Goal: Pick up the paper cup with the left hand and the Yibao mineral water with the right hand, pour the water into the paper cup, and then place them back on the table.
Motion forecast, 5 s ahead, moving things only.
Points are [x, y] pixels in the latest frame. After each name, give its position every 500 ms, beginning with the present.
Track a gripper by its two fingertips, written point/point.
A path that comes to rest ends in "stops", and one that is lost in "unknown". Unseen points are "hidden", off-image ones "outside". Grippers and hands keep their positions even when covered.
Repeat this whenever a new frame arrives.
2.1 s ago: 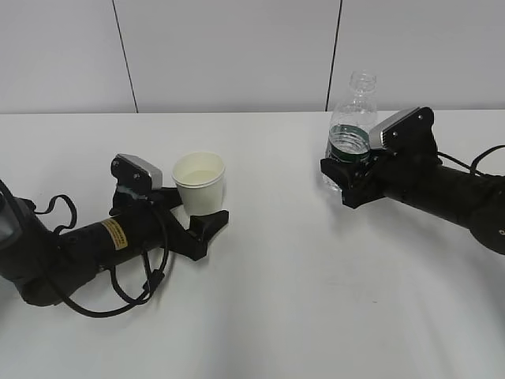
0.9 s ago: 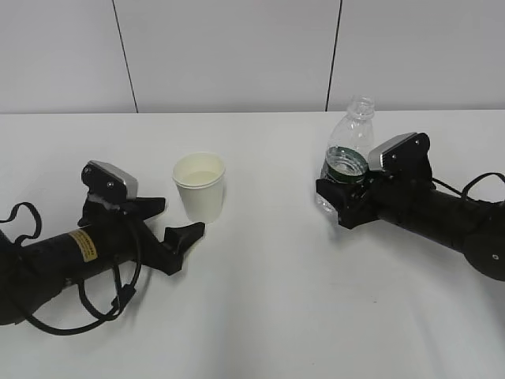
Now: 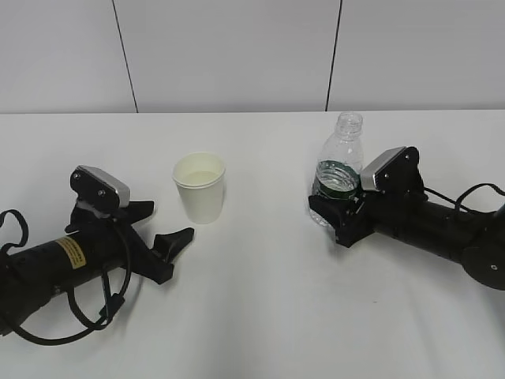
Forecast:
robot's left gripper: [159, 211]/[187, 232] [159, 211]/[187, 232] [159, 206]/[187, 227] [157, 196]/[186, 217] [149, 198]/[178, 220] [123, 196]/[154, 217] [70, 196]/[106, 215] [59, 198]/[95, 218] [40, 172]/[78, 192] outside/[40, 190] outside
robot's right gripper: [315, 199]/[334, 182] [309, 207]/[334, 184] [312, 214]/[337, 190] [332, 223]/[361, 202] [349, 233]/[380, 214] [369, 236]/[403, 221] [374, 223]/[409, 211] [389, 212]/[426, 202] [411, 184]/[451, 171] [412, 163]/[451, 151] [408, 161]/[446, 149]

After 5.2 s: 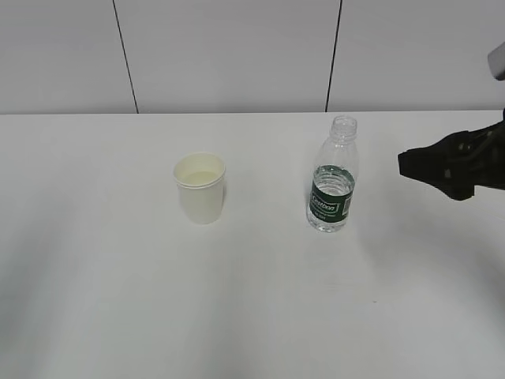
robot's right gripper: [407, 162]/[445, 149] [406, 162]/[445, 149] [406, 162]/[445, 149] [407, 162]/[445, 148] [407, 161]/[445, 148] [407, 161]/[446, 148] [409, 160]/[448, 147] [409, 160]/[448, 147] [410, 160]/[449, 146] [410, 160]/[448, 144] [433, 165]/[477, 150]

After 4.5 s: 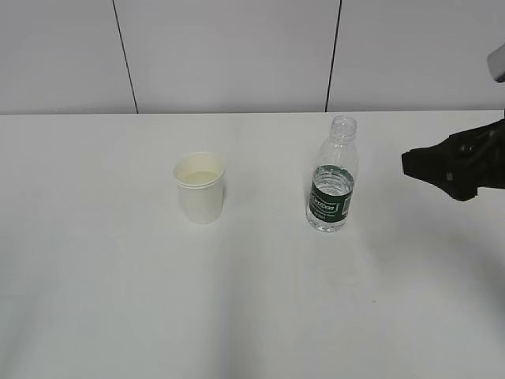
robot's right gripper: [410, 160]/[448, 145] [431, 165]/[475, 150] [488, 173]/outside outside outside outside outside outside stops

